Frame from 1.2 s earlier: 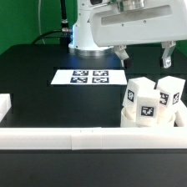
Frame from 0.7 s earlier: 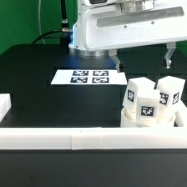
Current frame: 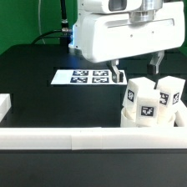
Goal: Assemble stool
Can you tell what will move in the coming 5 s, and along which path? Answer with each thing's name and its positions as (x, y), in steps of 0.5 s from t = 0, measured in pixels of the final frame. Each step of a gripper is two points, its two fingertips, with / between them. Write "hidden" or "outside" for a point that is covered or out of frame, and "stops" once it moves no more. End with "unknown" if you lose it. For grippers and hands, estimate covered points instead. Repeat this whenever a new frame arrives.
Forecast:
white stool leg with tags: (137, 98) (137, 98) (137, 98) (134, 99) (133, 99) (134, 98) (134, 97) (136, 96) (139, 95) (140, 94) (142, 93)
white stool leg with tags: (147, 110) (147, 110) (147, 110) (148, 111) (148, 111) (146, 110) (146, 110) (148, 109) (148, 109) (146, 108) (144, 107)
white stool leg with tags: (168, 98) (168, 98) (168, 98) (165, 98) (166, 98) (169, 98) (171, 98) (173, 98) (174, 100) stops
round white stool seat: (148, 120) (148, 120) (148, 120) (146, 121) (146, 121) (149, 120) (151, 120) (153, 120) stops
gripper: (121, 80)/(149, 74) (119, 83)/(146, 76) (120, 87)/(147, 80) (128, 85)/(142, 82) (125, 84)/(142, 82) (125, 84)/(143, 85) (129, 83)/(144, 85) (137, 81)/(145, 85) (141, 81)/(141, 85) (146, 80)/(138, 85) (151, 80)/(139, 83)

